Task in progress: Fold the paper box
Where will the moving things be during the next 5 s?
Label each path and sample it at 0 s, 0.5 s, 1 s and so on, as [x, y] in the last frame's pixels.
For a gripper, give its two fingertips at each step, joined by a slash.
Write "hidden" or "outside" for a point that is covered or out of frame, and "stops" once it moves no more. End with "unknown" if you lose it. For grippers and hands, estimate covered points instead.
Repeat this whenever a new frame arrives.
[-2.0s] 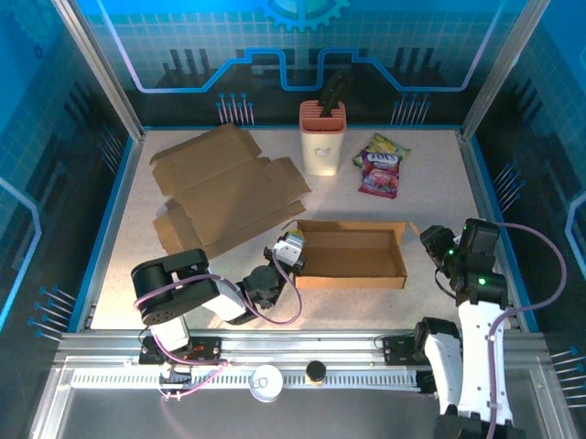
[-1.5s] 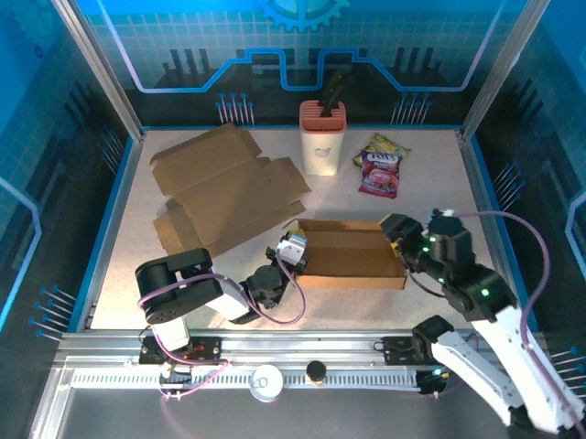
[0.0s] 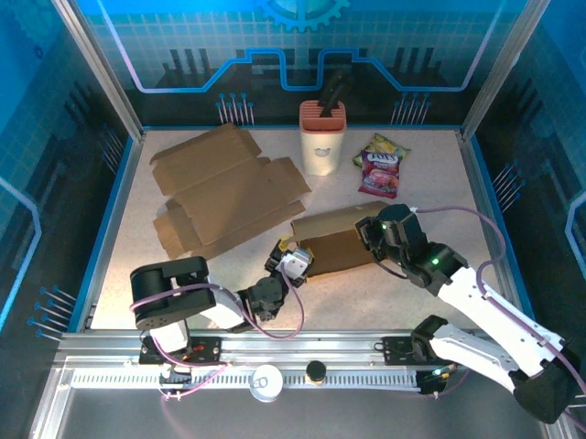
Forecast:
brown cardboard box: [342, 241] [341, 241] [341, 240] [341, 239] [340, 239] [337, 240] [329, 244] [322, 251] [315, 252] [309, 246] [308, 237]
robot's left gripper: [291, 239]/[307, 248] [274, 246]/[296, 258] [253, 223]/[271, 220] [272, 247]/[290, 240] [281, 252]/[297, 246] [289, 257]/[298, 253] [279, 252]/[286, 250] [268, 247]/[274, 246] [264, 245]/[269, 244] [259, 242]/[262, 241] [258, 239]/[261, 238]
robot's right gripper: [358, 225]/[358, 225] [359, 227]/[359, 227] [359, 232]/[359, 232] [361, 249]/[361, 249] [361, 257]/[361, 257] [358, 260]/[359, 261] [358, 240]/[377, 251] [368, 231]/[389, 241] [353, 244]/[371, 256] [340, 242]/[355, 254] [329, 234]/[338, 243]

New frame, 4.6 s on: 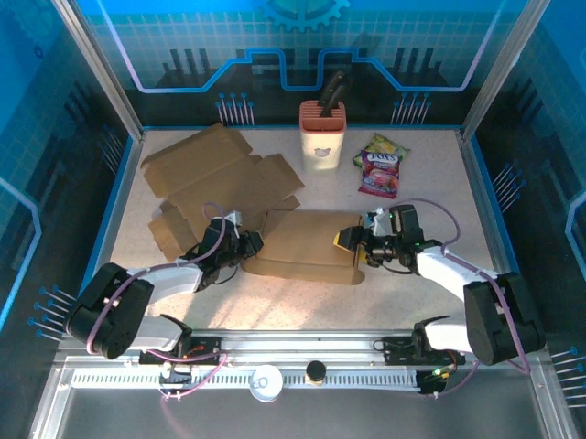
brown cardboard box: [308, 245] [309, 236] [318, 229] [326, 231] [328, 234] [330, 239] [330, 240] [319, 246] [315, 252] stops
robot's left gripper: [258, 241]/[261, 240] [257, 240]/[261, 238] [277, 228]/[293, 240] [303, 237]/[311, 264] [306, 235]/[311, 263] [314, 237]/[318, 261] [314, 242]/[317, 260] [306, 247]/[309, 266] stops
robot's right gripper: [336, 242]/[350, 253] [329, 233]/[337, 242] [337, 225]/[342, 236] [350, 226]/[353, 240] [354, 228]/[356, 244] [355, 233]/[357, 249] [358, 233]/[359, 249] [385, 215]/[390, 235] [399, 226]/[411, 241] [362, 252]/[376, 267] [343, 242]/[353, 256]

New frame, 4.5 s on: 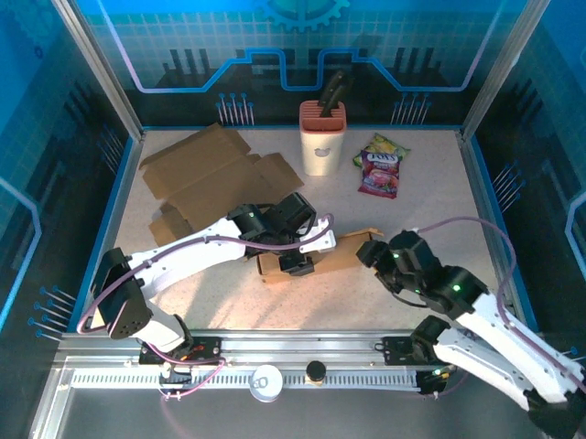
brown cardboard box: [316, 255] [315, 253] [314, 252] [309, 252] [303, 256] stops
robot's left gripper: [306, 248]/[310, 267] [305, 245]/[309, 268] [308, 246]/[311, 260] [305, 246]/[307, 259] [296, 250]/[299, 263] stops
robot's right gripper: [361, 252]/[375, 267] [343, 242]/[353, 256] [344, 237]/[355, 251] [371, 194]/[386, 203] [355, 218]/[371, 217] [349, 226]/[362, 223] [351, 233]/[360, 231] [357, 231]/[358, 231] stops

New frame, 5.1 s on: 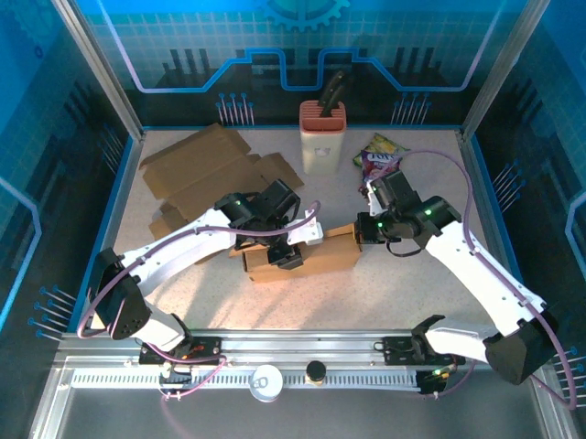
robot's left gripper: [297, 247]/[300, 262] [298, 246]/[301, 263] [297, 245]/[300, 259] [295, 237]/[301, 255] [292, 224]/[301, 245] [262, 211]/[279, 225] [217, 229]/[241, 239] [224, 234]/[234, 237] [233, 235]/[233, 235] [241, 233]/[241, 233] [242, 236]/[242, 236]

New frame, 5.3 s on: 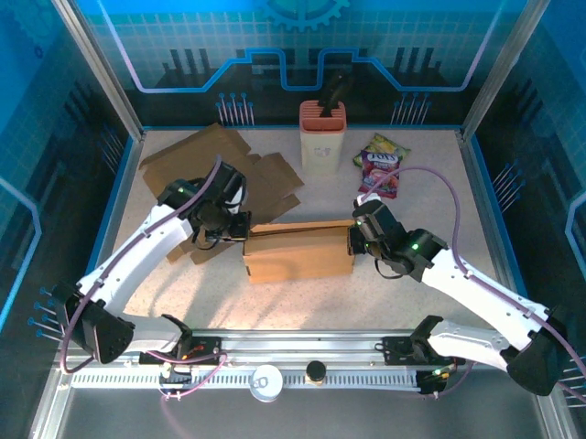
brown cardboard box: [299, 252] [300, 252] [301, 252] [301, 252] [302, 254] [302, 258] [303, 259] [304, 260] [305, 261] [306, 265] [307, 270]
robot's left gripper: [243, 237]/[244, 237] [245, 237]/[245, 237] [245, 239]/[245, 239] [247, 239]/[247, 239] [247, 241]/[247, 241] [247, 252]/[247, 252] [249, 256]/[249, 256] [249, 258]/[249, 259] [250, 262]/[251, 262] stops
robot's right gripper: [355, 230]/[355, 230] [356, 230]/[356, 230] [357, 230]/[357, 230] [357, 231]/[357, 231] [357, 231]/[357, 231] [356, 230]/[356, 230] [356, 230]/[356, 230] [356, 230]/[356, 230] [356, 230]/[356, 230] [356, 234]/[359, 234] [347, 247]/[366, 245]

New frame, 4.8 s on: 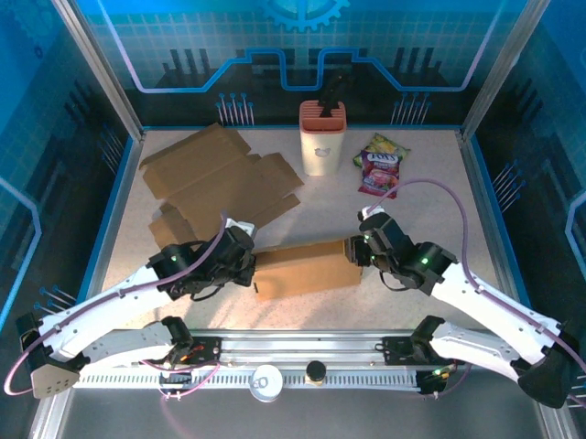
brown cardboard box: [307, 269] [309, 271] [309, 271] [309, 270] [310, 269] [310, 269] [311, 269] [316, 268] [337, 263] [352, 260] [352, 262]
robot's left gripper: [250, 264]/[250, 264] [250, 263]/[250, 264] [251, 265]/[251, 265] [252, 265]/[252, 266] [246, 265]/[259, 268] [234, 258]/[254, 257] [245, 268]/[258, 265] [257, 269]/[261, 268] [283, 272]/[285, 272] [310, 267]/[312, 268] [314, 263]/[327, 268]
robot's right gripper: [350, 243]/[363, 241] [352, 247]/[374, 247] [354, 247]/[369, 265] [358, 244]/[363, 268] [360, 245]/[363, 262] [360, 246]/[363, 261] [360, 248]/[362, 261] [362, 248]/[364, 261] [375, 240]/[377, 253] [391, 244]/[395, 255] [401, 256]/[403, 262]

